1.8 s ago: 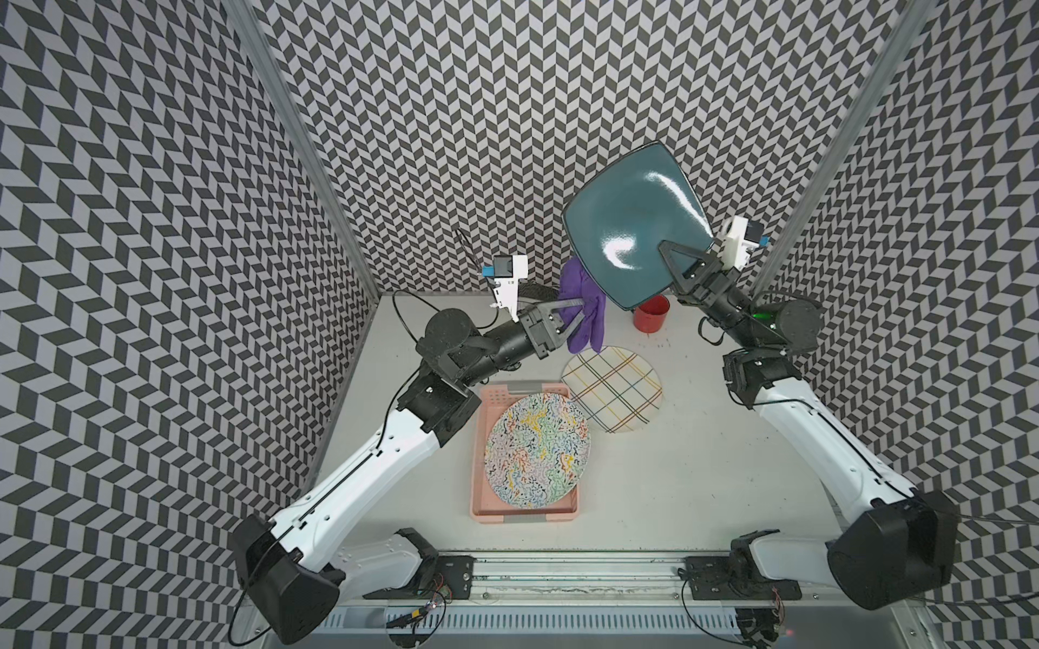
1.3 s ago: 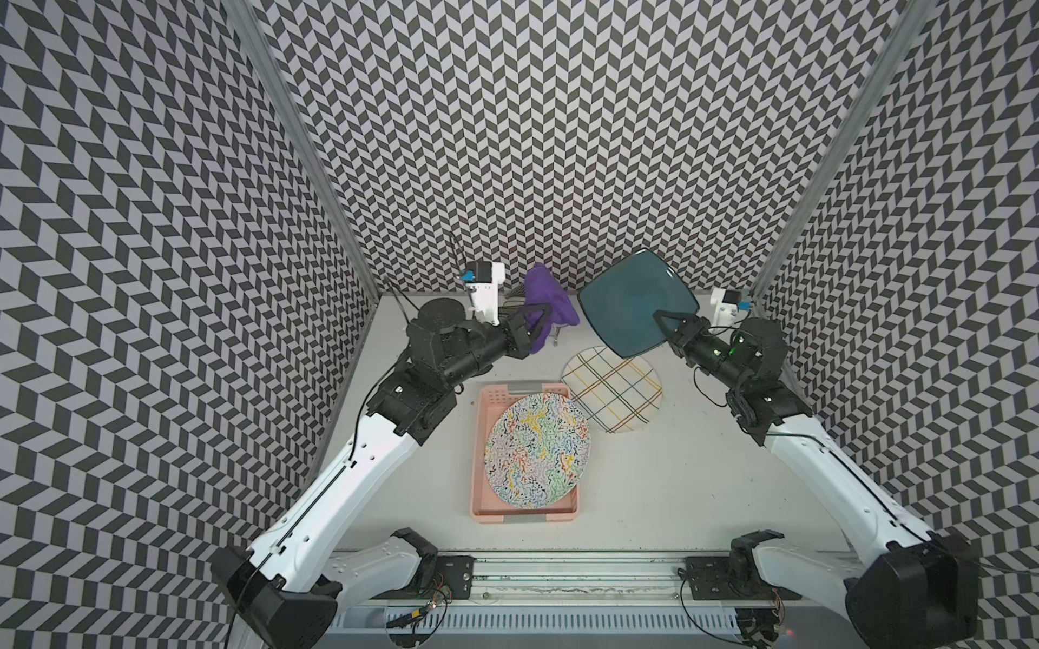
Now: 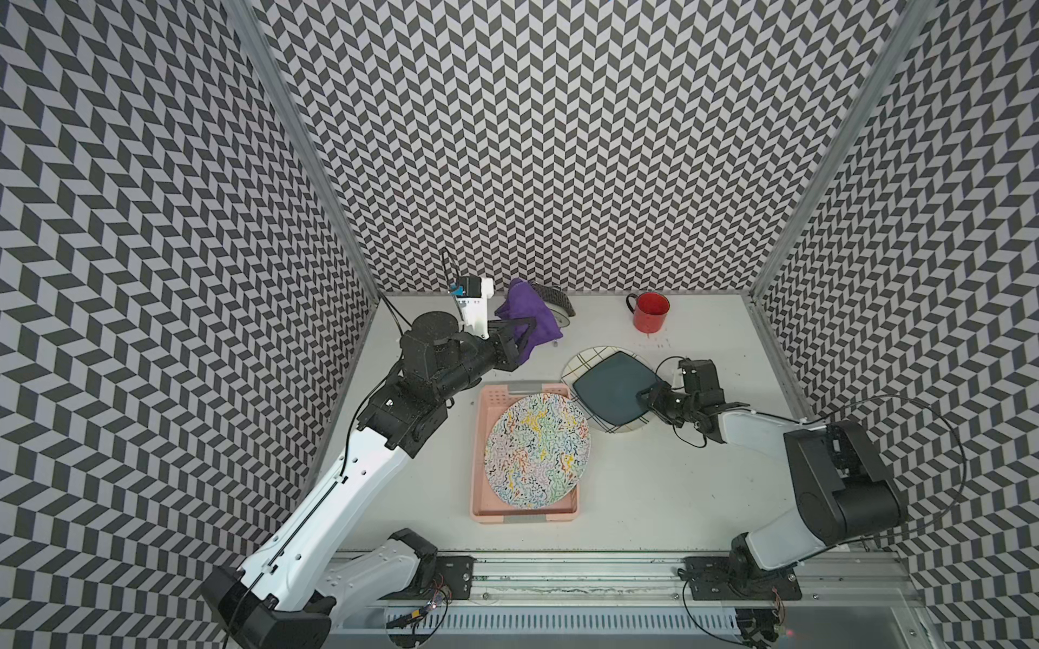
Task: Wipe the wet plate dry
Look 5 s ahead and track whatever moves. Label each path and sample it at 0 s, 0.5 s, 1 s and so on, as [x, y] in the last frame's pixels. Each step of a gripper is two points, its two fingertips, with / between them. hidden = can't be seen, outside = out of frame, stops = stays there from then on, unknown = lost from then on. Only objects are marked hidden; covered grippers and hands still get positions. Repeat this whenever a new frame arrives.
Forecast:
multicolored round plate: [537, 449] [537, 449] [537, 449] [535, 449] [537, 443] [530, 411] [531, 368] [529, 334] [526, 349] [533, 350] [543, 345]
purple cloth: [526, 318] [481, 341] [457, 404] [461, 426] [467, 426] [468, 375] [511, 359] [546, 346] [509, 311] [497, 301] [495, 298]
robot's left gripper: [530, 321]/[532, 321] [492, 340]/[495, 340] [440, 404]/[442, 403] [466, 430]/[468, 429] [478, 425]/[480, 423] [453, 371]/[455, 370] [522, 373]/[525, 373] [561, 364]/[563, 365] [492, 321]/[494, 321] [553, 335]/[555, 336] [578, 354]/[580, 355]
robot's right gripper: [637, 395]/[646, 403] [647, 387]/[665, 397] [586, 425]/[603, 423] [572, 442]/[585, 440] [557, 426]/[567, 426] [555, 407]/[557, 407] [550, 352]/[552, 353] [556, 330]/[557, 332] [559, 340]/[560, 342] [576, 325]/[576, 327] [581, 311]/[582, 313]

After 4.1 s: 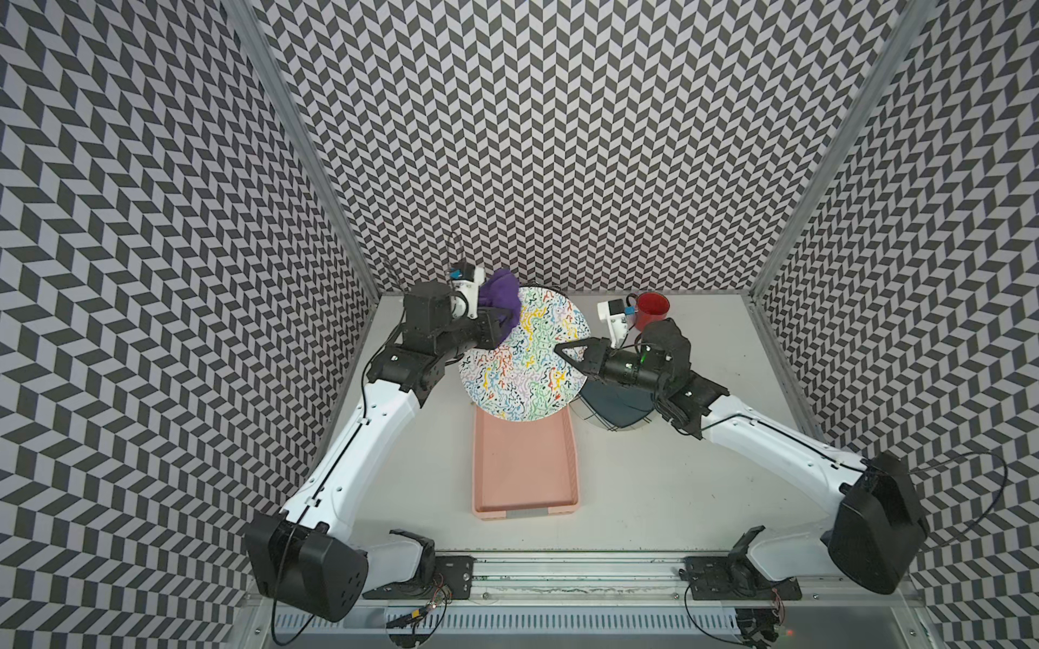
multicolored round plate: [526, 354] [535, 349] [544, 344] [554, 346] [585, 305] [564, 305] [577, 274] [590, 243] [554, 266] [599, 201] [612, 224]
purple cloth: [498, 303] [497, 301] [495, 298] [505, 299] [569, 319] [578, 320] [561, 308] [544, 295] hidden [571, 297] [554, 308]
robot's left gripper: [509, 315]/[511, 315] [547, 344]/[549, 345] [582, 351]/[584, 352] [511, 309]/[513, 309] [545, 346]/[547, 347] [559, 328]/[561, 328] [529, 277]/[527, 277] [566, 282]/[564, 282] [524, 240]/[521, 241] [586, 285]/[585, 285] [565, 303]/[567, 303]
robot's right gripper: [554, 348]/[555, 350] [583, 316]/[584, 318] [584, 309]/[585, 311] [582, 343]/[583, 344] [612, 309]/[613, 310] [611, 295]/[611, 297] [676, 261]/[672, 262] [609, 269]/[605, 269] [601, 275]/[597, 276] [644, 225]/[640, 224] [648, 242]/[647, 244]

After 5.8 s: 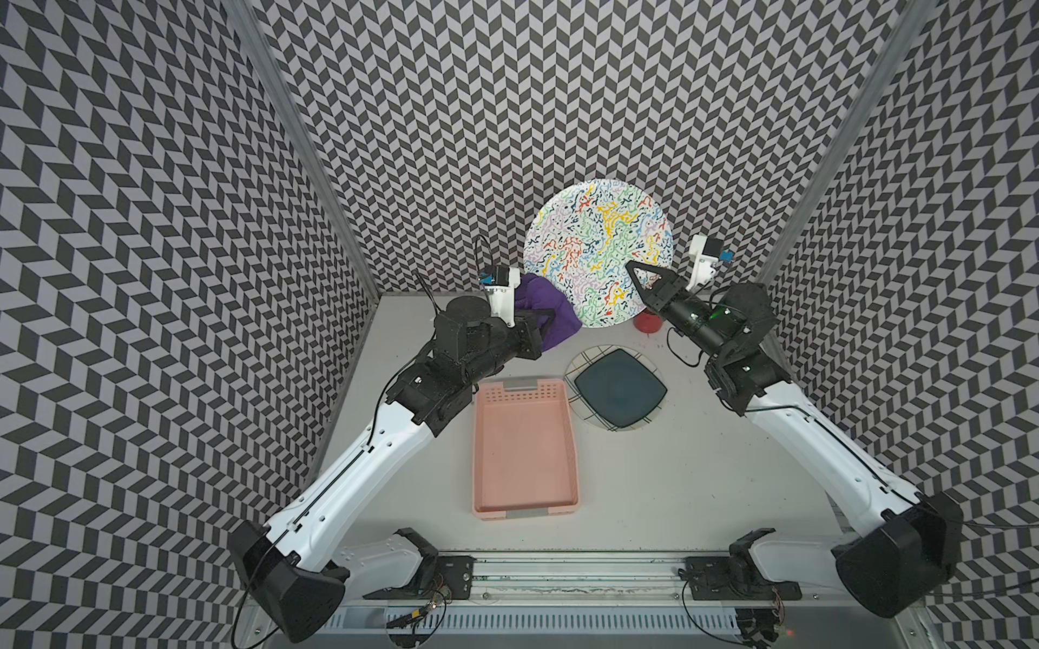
multicolored round plate: [599, 253] [572, 286] [545, 318] [554, 312] [563, 306] [571, 276] [578, 240] [602, 220] [635, 210] [662, 230] [656, 347]
purple cloth: [547, 310] [567, 294] [588, 277] [575, 281] [563, 285] hidden hidden hidden hidden [563, 285] [522, 305]
robot's left gripper: [545, 311]/[548, 311] [571, 276]/[573, 277] [589, 292]/[592, 293] [583, 333]/[585, 334] [577, 291]/[579, 292] [487, 260]/[489, 260] [538, 247]/[536, 246] [560, 249]/[558, 249] [617, 268]/[615, 267] [567, 289]/[568, 289] [523, 314]/[526, 314]
robot's right gripper: [626, 265]/[627, 266] [586, 307]/[587, 308] [573, 316]/[574, 316] [597, 287]/[598, 288] [580, 316]/[581, 316] [633, 271]/[632, 272] [626, 268]/[624, 269] [647, 228]/[643, 229] [659, 216]/[654, 215] [689, 243]/[687, 244] [679, 364]/[681, 367]

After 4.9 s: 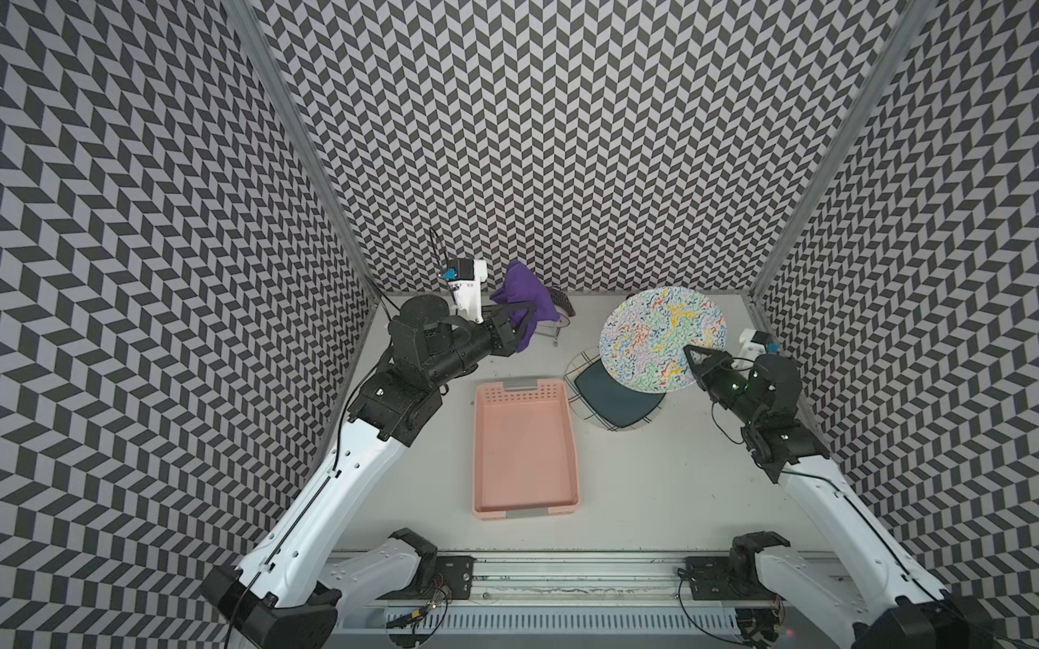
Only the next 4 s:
multicolored round plate: [662, 339] [630, 380] [625, 383] [621, 387] stops
purple cloth: [524, 300] [511, 323] [513, 325] [515, 327] [561, 374] [620, 462] [608, 490] stops
robot's left gripper: [530, 306]/[532, 305] [517, 326]/[519, 326] [516, 329]/[518, 329] [516, 329]/[518, 329] [559, 360]/[562, 361] [589, 451]/[600, 470] [535, 359]/[576, 385] [400, 382]/[445, 375] [405, 377]/[445, 371]
robot's right gripper: [685, 347]/[686, 350] [652, 381]/[654, 383] [643, 385]/[647, 390] [640, 397]/[654, 409] [662, 363]/[690, 381] [671, 344]/[698, 362] [685, 342]/[716, 360] [701, 383]/[742, 395] [694, 370]/[735, 377]

